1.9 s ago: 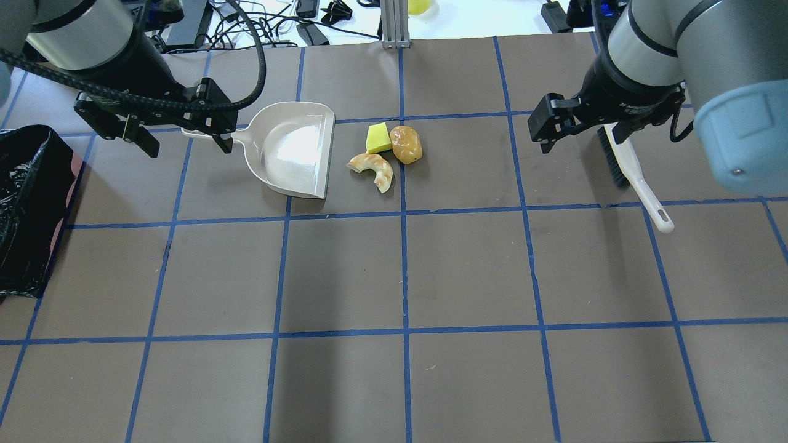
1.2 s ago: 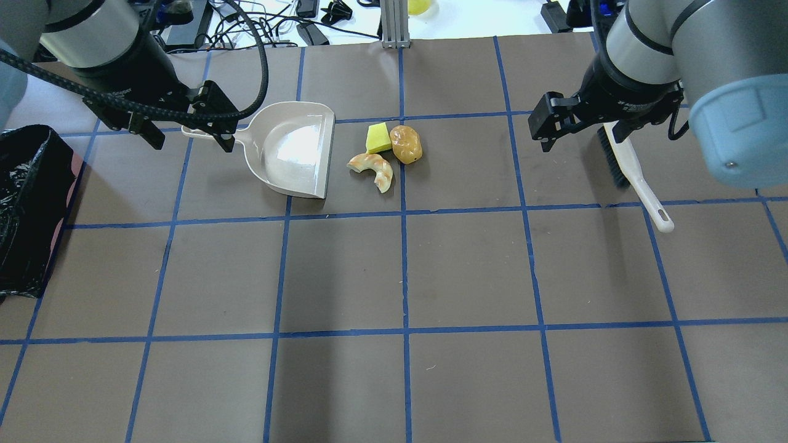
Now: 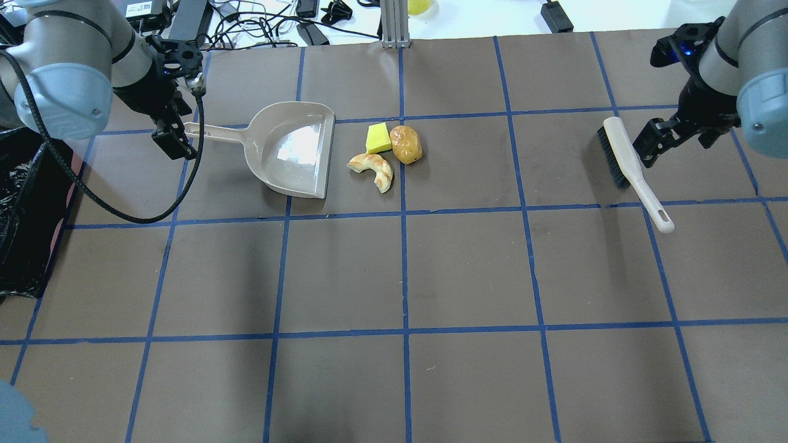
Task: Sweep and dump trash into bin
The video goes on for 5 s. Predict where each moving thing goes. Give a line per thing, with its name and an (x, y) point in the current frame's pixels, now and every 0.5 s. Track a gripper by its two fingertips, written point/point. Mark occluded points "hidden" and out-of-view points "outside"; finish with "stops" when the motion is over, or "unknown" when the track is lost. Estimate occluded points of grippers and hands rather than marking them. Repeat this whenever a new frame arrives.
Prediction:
white hand brush with black bristles: (629, 167) (629, 167) (629, 167) (629, 167) (629, 167) (628, 163) (627, 158) (609, 147) (558, 155) (515, 163) (476, 165)
robot's left gripper: (187, 117)/(194, 158) (193, 119)/(190, 158) (200, 114)/(194, 151) (207, 115)/(201, 150) (212, 122)/(208, 153) (215, 126)/(211, 152) (218, 133)/(217, 146) stops
robot's right gripper: (646, 161)/(700, 144) (648, 187)/(697, 174) (639, 197)/(684, 184) (632, 207)/(672, 196) (631, 212)/(664, 203) (640, 210)/(653, 207) (644, 199)/(656, 196) (627, 188)/(640, 185) (563, 196)/(576, 195) (495, 214)/(509, 214) (451, 215)/(464, 216)

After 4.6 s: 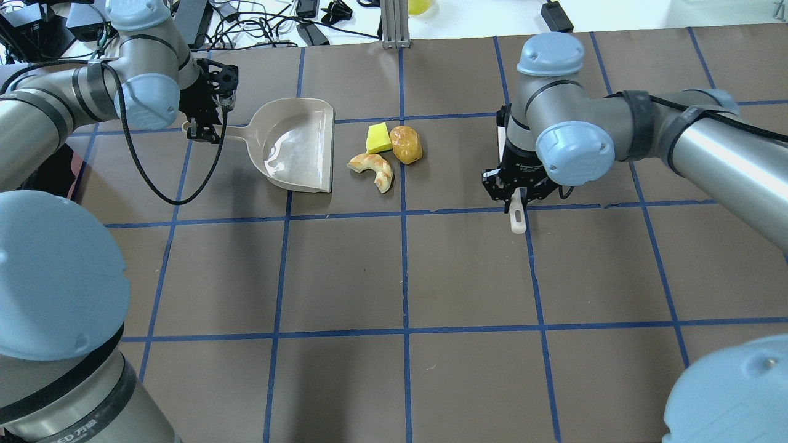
white hand brush with black bristles: (511, 164) (472, 165) (433, 167) (402, 166) (351, 163) (327, 166) (312, 160) (322, 151) (361, 129) (371, 117) (369, 113)
yellow sponge piece: (378, 137) (377, 137) (376, 137) (365, 137) (311, 119) hidden hidden hidden (305, 119) stops
croissant: (373, 170) (373, 169) (372, 168) (368, 167) (327, 158) hidden hidden (286, 155) stops
orange-brown potato: (406, 144) hidden hidden hidden hidden (337, 113) hidden hidden (334, 114) stops
robot's right gripper: (490, 216)/(503, 216) (447, 214)/(460, 215) (420, 217)/(433, 218) (386, 209)/(398, 211) (345, 207)/(357, 208) (308, 209)/(320, 210) (289, 205)/(302, 207) (322, 191)/(335, 193) (364, 172)/(377, 173) (371, 163)/(383, 163) (367, 158)/(379, 158)

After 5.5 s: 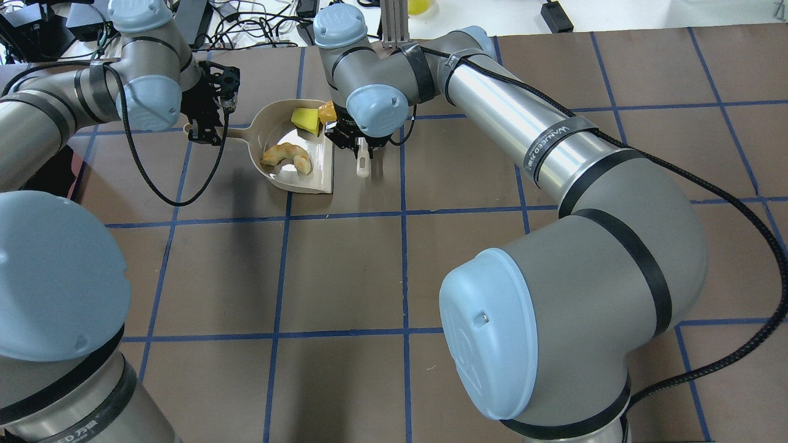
beige dustpan: (286, 144) (286, 145) (286, 145) (286, 144) (285, 141) (255, 136) (175, 136) (81, 151) hidden hidden hidden
white hand brush with black bristles: (361, 111) (335, 123) (317, 133) (351, 124) (419, 107) (492, 111) (575, 122) (611, 134) (626, 148) (633, 156) (632, 158)
yellow sponge piece: (305, 119) (288, 126) (280, 131) (280, 131) (280, 128) (253, 124) (175, 124) (103, 132) hidden hidden hidden
croissant: (286, 155) (287, 156) (287, 158) (287, 157) (286, 154) (258, 151) (177, 152) (101, 162) hidden hidden hidden
orange-brown potato: (332, 114) (313, 122) hidden hidden (308, 117) (281, 112) (205, 111) (113, 125) hidden hidden hidden
robot's left gripper: (220, 134)/(218, 146) (221, 135)/(219, 147) (222, 135)/(220, 147) (222, 135)/(220, 147) (220, 133)/(219, 146) (190, 128)/(188, 140) (99, 128)/(95, 142) outside outside outside outside
robot's right gripper: (360, 156)/(372, 156) (335, 168)/(347, 168) (315, 180)/(327, 181) (327, 177)/(340, 177) (415, 155)/(429, 156) (508, 155)/(522, 156) (587, 164)/(601, 164) (623, 178)/(637, 177) (634, 192)/(647, 192) (644, 197)/(657, 195) (641, 197)/(654, 196)

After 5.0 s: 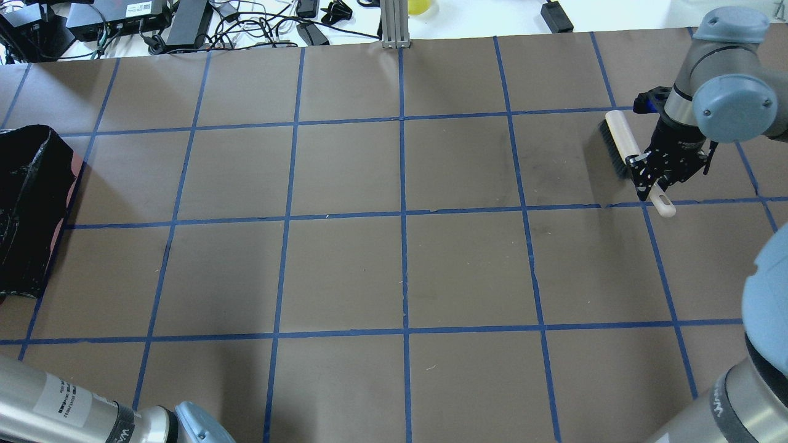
beige dustpan: hidden hidden hidden hidden hidden hidden hidden (0, 150) (26, 130) (88, 123) (161, 124)
orange-brown potato: hidden hidden (15, 199) (26, 178) (26, 177) (26, 177) (26, 177) (26, 177) hidden hidden hidden
robot's left gripper: outside outside outside outside outside outside outside outside outside outside (121, 84)/(116, 99)
robot's right gripper: (641, 197)/(654, 196) (635, 194)/(659, 192) (636, 174)/(685, 170) (654, 145)/(716, 146) (592, 139)/(657, 137) (550, 146)/(615, 140) (546, 148)/(612, 142) (548, 156)/(614, 148) (551, 156)/(618, 147) stops

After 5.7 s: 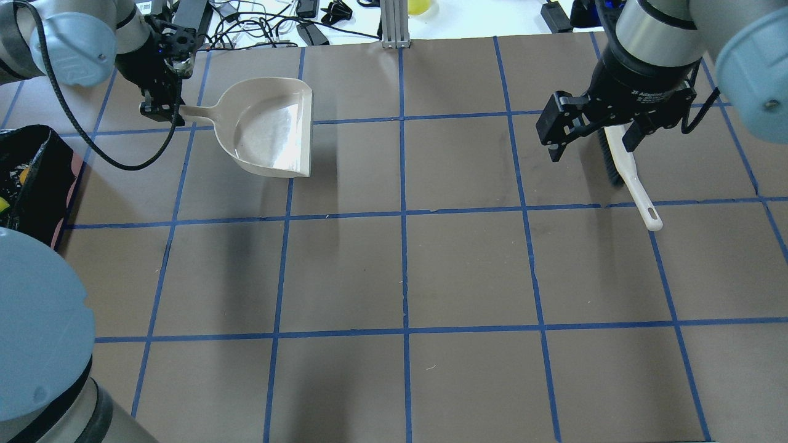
beige dustpan: (257, 124) (265, 132) (273, 140) (278, 146) (278, 146) (280, 146) stops
robot's left gripper: (186, 115)/(184, 128) (205, 120)/(202, 132) (211, 124)/(207, 136) (213, 130)/(209, 142) (212, 129)/(208, 141) (216, 130)/(213, 142) (217, 134)/(215, 146) (216, 132)/(213, 144) (215, 126)/(210, 150) (218, 110)/(217, 139) (231, 111)/(240, 139)

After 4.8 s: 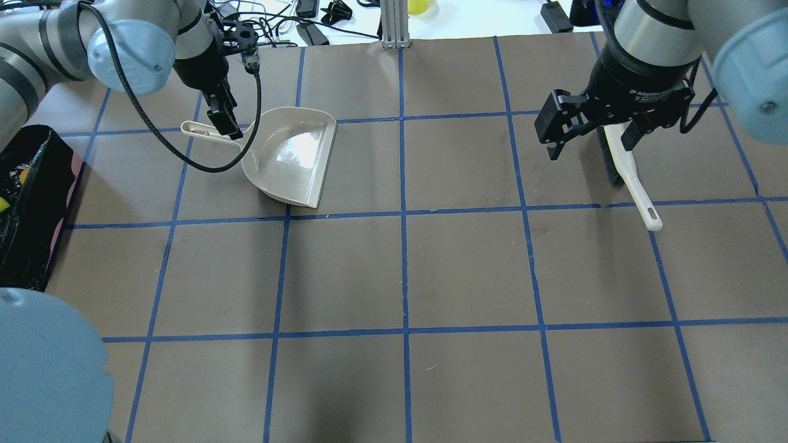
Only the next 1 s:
robot's left gripper: (231, 110)/(236, 139) (211, 110)/(233, 137) (175, 118)/(219, 135)

